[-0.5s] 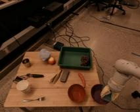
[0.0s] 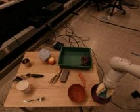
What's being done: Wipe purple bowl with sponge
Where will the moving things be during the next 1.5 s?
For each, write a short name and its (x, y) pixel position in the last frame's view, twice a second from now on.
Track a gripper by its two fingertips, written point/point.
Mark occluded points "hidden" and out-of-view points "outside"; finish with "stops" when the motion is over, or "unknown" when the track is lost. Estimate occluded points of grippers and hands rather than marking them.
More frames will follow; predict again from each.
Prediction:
green sponge: (103, 94) (98, 95) (98, 98) (99, 103)
robot's right gripper: (103, 95)/(104, 95) (98, 95)/(99, 95) (94, 100)/(95, 100) (96, 104)/(97, 104)

